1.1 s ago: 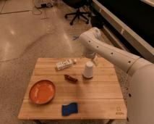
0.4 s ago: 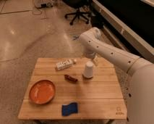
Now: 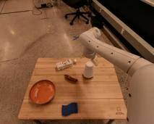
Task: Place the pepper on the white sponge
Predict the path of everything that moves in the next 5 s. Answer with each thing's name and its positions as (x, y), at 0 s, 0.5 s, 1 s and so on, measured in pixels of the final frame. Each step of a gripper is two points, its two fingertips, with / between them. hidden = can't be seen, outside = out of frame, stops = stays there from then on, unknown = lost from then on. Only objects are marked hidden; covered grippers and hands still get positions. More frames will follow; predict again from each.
dark red pepper: (71, 78) (71, 78) (71, 78) (71, 78) (71, 78) (71, 78) (71, 78) (72, 79) (73, 79) (73, 80) (73, 81)
robot's right gripper: (95, 65)/(80, 59) (95, 65)/(80, 59) (95, 65)/(80, 59) (91, 64)/(76, 59) (80, 61)/(65, 61) (77, 67)/(62, 69) (77, 74)/(63, 77) (75, 76)/(64, 80) (71, 78)/(69, 79) (71, 78)/(70, 78) (71, 80)/(70, 80)

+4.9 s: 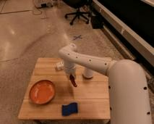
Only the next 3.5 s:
dark red pepper: (73, 81) (73, 82) (72, 85) (70, 93) (68, 99) (69, 105) (69, 107) (66, 109)
robot's right gripper: (71, 79)/(70, 79) (71, 80)/(70, 80) (70, 82)/(69, 83) (68, 90)/(66, 90) (66, 96)/(65, 96) (69, 101)/(62, 101) (74, 103)/(57, 103) (75, 103)/(58, 104)

